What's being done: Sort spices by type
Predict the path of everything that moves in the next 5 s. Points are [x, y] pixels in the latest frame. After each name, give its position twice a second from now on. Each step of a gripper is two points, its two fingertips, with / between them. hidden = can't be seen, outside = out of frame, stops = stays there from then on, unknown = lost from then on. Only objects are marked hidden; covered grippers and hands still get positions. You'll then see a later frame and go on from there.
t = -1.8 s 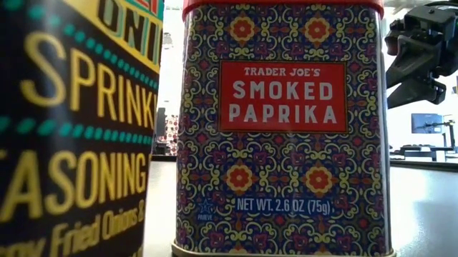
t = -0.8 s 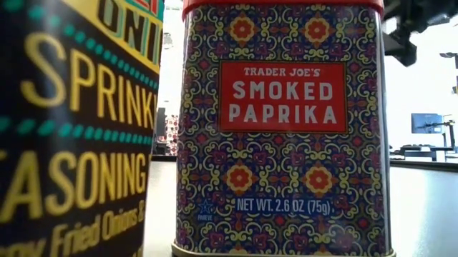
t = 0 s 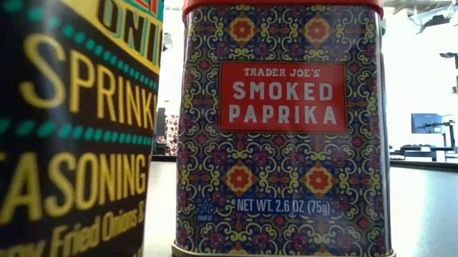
robot's left gripper: [168, 43]/[162, 23] [162, 51]/[156, 32] [162, 54]/[158, 36] [163, 54]/[159, 38] stops
robot's right gripper: [314, 48]/[331, 56] [313, 56]/[332, 63] [319, 63]/[345, 70] [341, 92]/[372, 96] [341, 120]/[373, 123] [337, 135]/[368, 135] [334, 141]/[362, 141] [336, 141]/[358, 141] [329, 135]/[350, 137] [309, 83]/[325, 88] [285, 66]/[295, 72]

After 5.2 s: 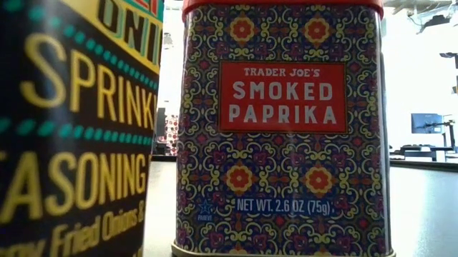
robot's right gripper: [272, 75]/[279, 81] [261, 96]/[262, 101] [257, 118]/[255, 121] [254, 127]/[253, 129] [254, 129]/[253, 131] [253, 128]/[253, 130] [252, 135]/[251, 136] stops

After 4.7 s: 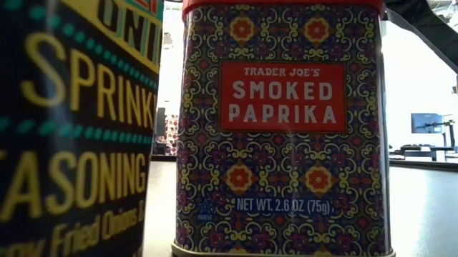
robot's left gripper: [161, 58]/[160, 42] [161, 58]/[160, 42] [161, 58]/[160, 42] [161, 58]/[160, 42] [161, 58]/[160, 42] [161, 58]/[160, 41] [162, 58]/[161, 44] [162, 59]/[161, 44] [160, 58]/[164, 46] [162, 54]/[169, 43] [157, 81]/[172, 67]
robot's right gripper: [253, 137]/[252, 138] [253, 136]/[252, 138] [251, 131]/[251, 133] [256, 112]/[259, 117] [268, 105]/[277, 114] [296, 85]/[309, 93] [345, 77]/[365, 88] [349, 91]/[370, 99] [346, 96]/[364, 103] [348, 96]/[362, 102] [352, 96]/[359, 101]

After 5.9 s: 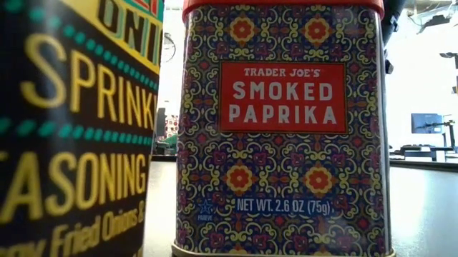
robot's left gripper: [133, 89]/[151, 86] [115, 103]/[132, 101] [109, 114]/[124, 113] [106, 123]/[121, 123] [109, 125]/[124, 125] [108, 125]/[119, 125] [109, 125]/[119, 125] [113, 107]/[123, 105] [152, 60]/[162, 52] [222, 31]/[232, 19] [269, 44]/[279, 29]
robot's right gripper: [338, 98]/[352, 103] [337, 98]/[352, 104] [336, 98]/[351, 104] [334, 97]/[349, 103] [334, 97]/[349, 103] [334, 97]/[349, 103] [334, 97]/[349, 103] [337, 98]/[353, 104] [383, 84]/[391, 89] [401, 75]/[406, 83] [422, 90]/[422, 102]

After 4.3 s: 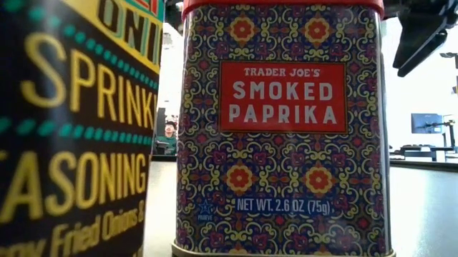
robot's left gripper: [199, 37]/[210, 26] [263, 34]/[274, 19] [268, 51]/[279, 36] [255, 47]/[267, 31] [238, 60]/[248, 46] [233, 82]/[242, 72] [237, 89]/[246, 79] [235, 100]/[244, 92] [242, 99]/[252, 89] stops
robot's right gripper: [395, 69]/[400, 77] [417, 93]/[418, 103] [423, 90]/[422, 101] [423, 90]/[422, 101] [423, 90]/[421, 101] stops

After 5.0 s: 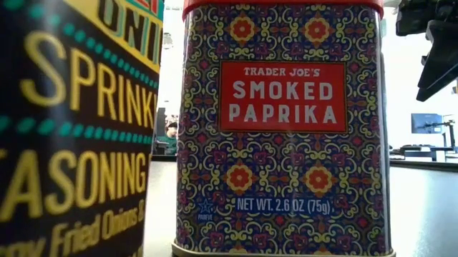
robot's left gripper: [240, 99]/[251, 88] [237, 99]/[248, 89] [235, 100]/[246, 91] [235, 100]/[247, 90] [234, 100]/[247, 90] [233, 80]/[245, 68] [233, 62]/[244, 46] [223, 58]/[232, 44] [215, 37]/[216, 21] [160, 75]/[164, 69] [146, 76]/[148, 73]
robot's right gripper: [421, 87]/[420, 100] [420, 87]/[420, 100] [421, 87]/[420, 100] [421, 87]/[420, 100] [421, 87]/[420, 100] [422, 87]/[420, 100] [422, 87]/[420, 100] [420, 84]/[418, 98] [399, 85]/[407, 100] [378, 88]/[395, 102] [366, 93]/[386, 106]

